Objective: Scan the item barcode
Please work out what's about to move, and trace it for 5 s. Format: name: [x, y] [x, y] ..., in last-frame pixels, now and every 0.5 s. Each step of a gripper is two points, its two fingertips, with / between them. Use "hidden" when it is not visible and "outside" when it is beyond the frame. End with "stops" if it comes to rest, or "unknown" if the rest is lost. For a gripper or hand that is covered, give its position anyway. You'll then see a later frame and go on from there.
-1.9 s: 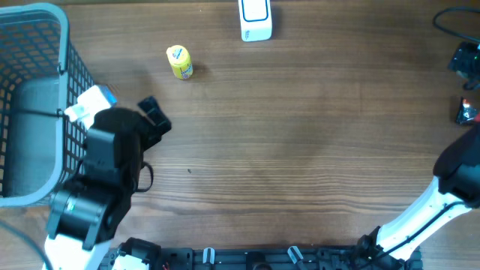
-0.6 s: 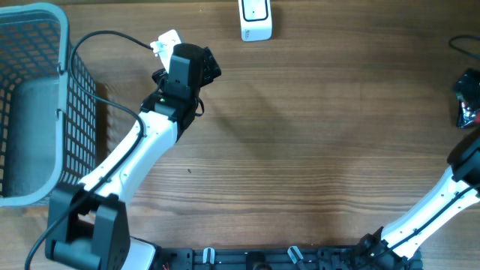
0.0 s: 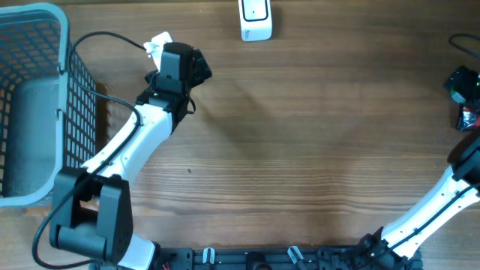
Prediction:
small round tin can: [463, 92] hidden hidden [429, 67] stops
robot's left gripper: [164, 72]/[196, 57] [163, 79]/[193, 65] [169, 78]/[198, 65] [169, 77]/[199, 65] [170, 71]/[199, 58] [172, 71]/[198, 59] [174, 70]/[197, 60] [176, 73]/[195, 65] [175, 74]/[190, 67] [163, 76]/[192, 63] [160, 66]/[189, 53]
robot's right gripper: [446, 81]/[474, 100] [415, 69]/[442, 85] [405, 65]/[432, 80] [440, 76]/[471, 94] [429, 33]/[455, 49] [384, 13]/[411, 23] [359, 15]/[390, 21] stops

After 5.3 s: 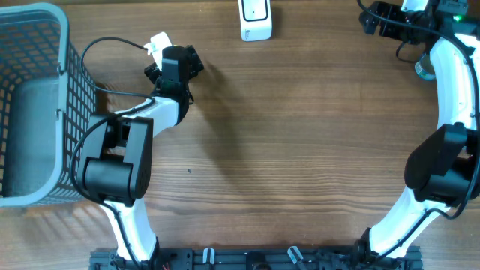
yellow gum bottle: hidden [180, 62] hidden hidden [249, 97] stops
robot's left gripper: [160, 62]/[188, 49] [166, 65]/[185, 57] [172, 67]/[190, 60] [201, 78]/[220, 74] [239, 105]/[259, 107] [249, 119]/[280, 130] [231, 119]/[269, 125] [125, 120]/[167, 98] [118, 129]/[160, 107] [124, 126]/[167, 105] [127, 125]/[170, 105]
robot's right gripper: [360, 17]/[392, 23] [360, 17]/[392, 23] [362, 17]/[394, 23] [363, 17]/[396, 23] [363, 18]/[395, 24] [361, 24]/[394, 29] [359, 30]/[391, 36] [323, 52]/[351, 64] [250, 82]/[282, 82] [258, 91]/[282, 71] [244, 109]/[264, 88]

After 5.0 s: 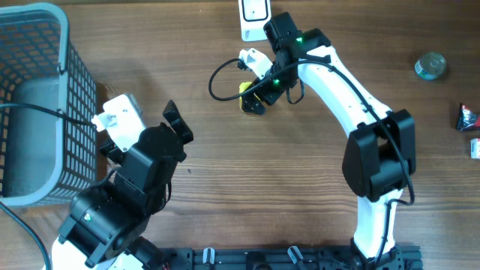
yellow gum bottle: [250, 97] [250, 98] [248, 99] [247, 100] [246, 100] [245, 100] [245, 102] [245, 108] [245, 114] [248, 120] [248, 121]
robot's left gripper: [127, 125]/[170, 105] [127, 125]/[170, 105] [125, 125]/[168, 104] [125, 125]/[168, 104] [125, 125]/[168, 105] [124, 125]/[168, 105] [124, 125]/[168, 105] [123, 125]/[167, 105] [122, 125]/[166, 105] [121, 126]/[166, 106] [115, 126]/[160, 105]
robot's right gripper: [244, 109]/[264, 88] [236, 101]/[254, 79] [235, 106]/[252, 86] [240, 108]/[253, 93] [243, 107]/[251, 94] [247, 108]/[245, 91] [246, 113]/[236, 96] [254, 131]/[235, 103] [244, 131]/[232, 101] [235, 136]/[227, 107] [214, 73]/[226, 43]

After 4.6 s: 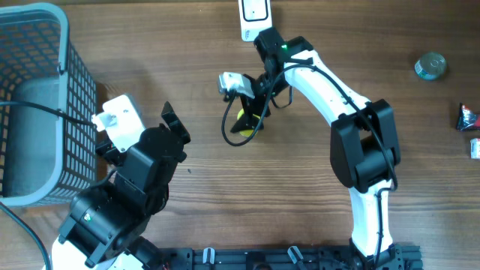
robot's left gripper: [121, 126]/[166, 106] [113, 126]/[158, 105] [108, 127]/[153, 104] [105, 131]/[150, 108] [105, 132]/[150, 108] [105, 133]/[149, 109] [93, 141]/[137, 115] stops
robot's right gripper: [230, 128]/[223, 98] [222, 60]/[244, 40] [264, 55]/[287, 74] [243, 92]/[275, 104] [242, 105]/[276, 114] [231, 107]/[264, 115] [227, 109]/[261, 115] [234, 123]/[267, 128] [236, 124]/[264, 127] [236, 128]/[259, 130] [237, 131]/[261, 133]

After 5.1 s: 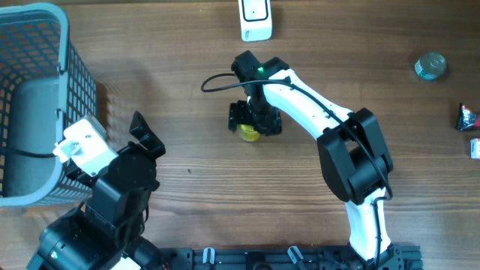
yellow gum bottle: [249, 126] [251, 126] [251, 126] [251, 126] [251, 126] [251, 127] [251, 128] [252, 134] [249, 145] [251, 159] [252, 168]
robot's right gripper: [234, 131]/[265, 134] [238, 132]/[270, 142] [239, 127]/[261, 138] [241, 125]/[265, 136] [240, 126]/[263, 136] [243, 127]/[258, 134] [242, 128]/[259, 134] [242, 133]/[259, 138] [236, 144]/[254, 148] [240, 164]/[258, 167] [239, 173]/[258, 177]

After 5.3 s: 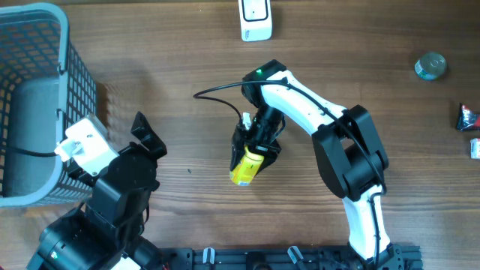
yellow gum bottle: [247, 167] [245, 166] [243, 156] [240, 145] [237, 130] [233, 116] [241, 72] hidden hidden hidden hidden
robot's left gripper: [96, 141]/[139, 116] [96, 141]/[140, 116] [96, 141]/[140, 116] [96, 141]/[140, 116] [96, 141]/[140, 116] [97, 141]/[141, 116] [101, 139]/[144, 115] [126, 127]/[169, 107] [134, 120]/[177, 100] [142, 115]/[184, 96] [142, 114]/[184, 95]
robot's right gripper: [233, 170]/[251, 175] [232, 168]/[250, 173] [229, 166]/[247, 171] [226, 138]/[242, 147] [220, 132]/[236, 143] [218, 113]/[233, 118] [227, 64]/[244, 62] [239, 17]/[258, 15] [255, 8]/[273, 7] outside [248, 2]/[266, 1]

